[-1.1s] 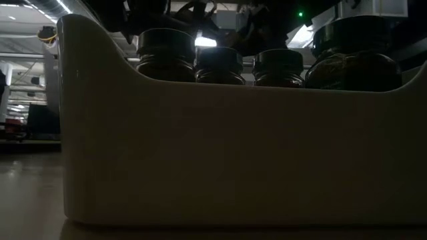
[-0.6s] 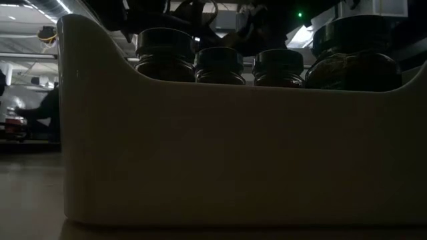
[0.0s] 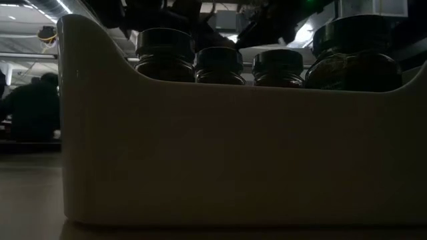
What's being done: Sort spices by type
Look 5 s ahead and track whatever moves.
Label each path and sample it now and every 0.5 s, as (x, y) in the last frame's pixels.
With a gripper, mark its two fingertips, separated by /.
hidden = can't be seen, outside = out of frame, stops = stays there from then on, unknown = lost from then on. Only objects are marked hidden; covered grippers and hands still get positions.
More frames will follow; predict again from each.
small glass spice jar: (215, 52) (223, 29) (224, 21) (225, 13) (227, 15) (242, 47) (255, 77) hidden hidden hidden hidden
left gripper: (235, 45)/(217, 52) (234, 15)/(217, 25) (231, 9)/(215, 17) (228, 3)/(214, 10) (224, 2)/(211, 9) (219, 26)/(215, 38) (211, 42)/(204, 53) (212, 38)/(207, 52) (213, 37)/(211, 49) (213, 36)/(215, 49) (209, 43)/(206, 52)
right gripper: (235, 43)/(239, 49) (230, 12)/(243, 19) (227, 8)/(245, 15) (224, 6)/(246, 14) (223, 5)/(248, 14) (240, 25)/(259, 42) (261, 58)/(279, 64) (264, 57)/(287, 65) (268, 54)/(290, 64) (264, 36)/(285, 57) (284, 30)/(310, 41)

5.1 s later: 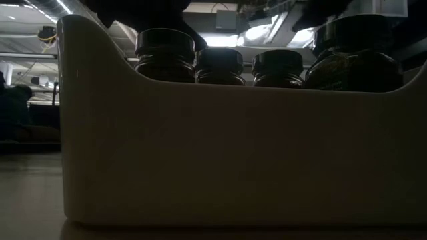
left gripper: (207, 45)/(202, 53) (163, 53)/(153, 57) (147, 67)/(137, 70) (147, 73)/(127, 83) (132, 85)/(112, 92) (117, 97)/(97, 100) stops
right gripper: (292, 29)/(319, 37) (347, 43)/(364, 47) (367, 63)/(380, 67) (370, 77)/(387, 80) (370, 80)/(387, 83) stops

